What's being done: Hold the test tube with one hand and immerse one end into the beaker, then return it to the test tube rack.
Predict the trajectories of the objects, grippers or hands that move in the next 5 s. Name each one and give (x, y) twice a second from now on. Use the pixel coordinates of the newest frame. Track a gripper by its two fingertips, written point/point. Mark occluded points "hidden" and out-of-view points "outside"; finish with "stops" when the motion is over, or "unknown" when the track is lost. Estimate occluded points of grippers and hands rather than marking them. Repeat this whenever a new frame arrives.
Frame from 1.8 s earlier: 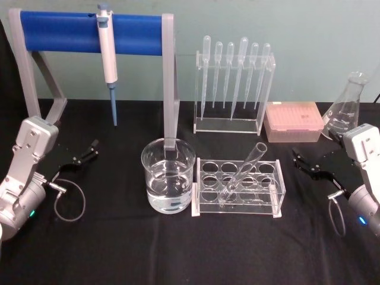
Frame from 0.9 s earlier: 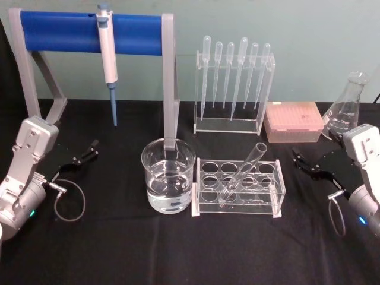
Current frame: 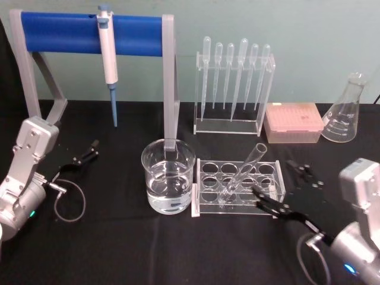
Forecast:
glass test tube: (242, 174) (242, 174) (241, 174) (241, 172) (240, 162) (235, 147) (236, 144) (240, 134) stops
robot's right gripper: (256, 190)/(288, 166) (223, 164)/(257, 145) (234, 165)/(258, 154) (242, 163)/(250, 158) (244, 148)/(252, 144) (233, 130)/(241, 125) (232, 130)/(239, 124) (238, 116)/(245, 111) stops

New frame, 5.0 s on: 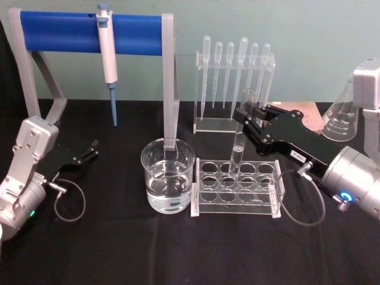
glass test tube: (240, 134) (240, 134) (240, 134) (239, 133) (225, 124) (181, 113) (166, 132) (168, 143) (169, 155) stops
robot's right gripper: (239, 116)/(246, 111) (239, 116)/(246, 111) (239, 116)/(246, 111) (239, 116)/(246, 111) (221, 106)/(229, 99) (172, 92)/(179, 85) (158, 119)/(165, 113) (162, 140)/(168, 133) stops

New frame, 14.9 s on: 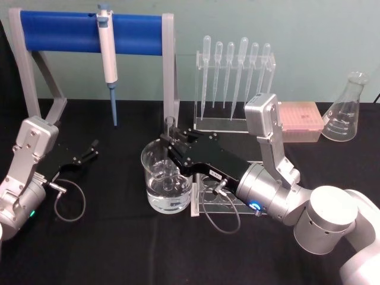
glass test tube: (169, 155) (183, 138) (198, 121) (212, 105) (233, 131) (235, 141) (233, 148) (231, 156) (231, 166) (224, 169) (221, 169)
robot's right gripper: (164, 141)/(170, 135) (164, 141)/(170, 135) (161, 110)/(169, 103) (206, 86)/(214, 79) (233, 115)/(240, 109) (236, 122)/(243, 117) (233, 125)/(240, 120) (226, 140)/(233, 135) (226, 150)/(232, 144) (224, 162)/(238, 151) (277, 172)/(309, 157)

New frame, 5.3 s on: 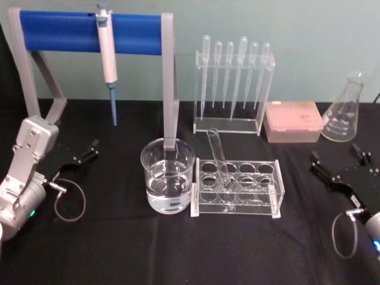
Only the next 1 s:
robot's right gripper: (312, 158)/(349, 149) (289, 164)/(324, 152) (286, 162)/(321, 150)

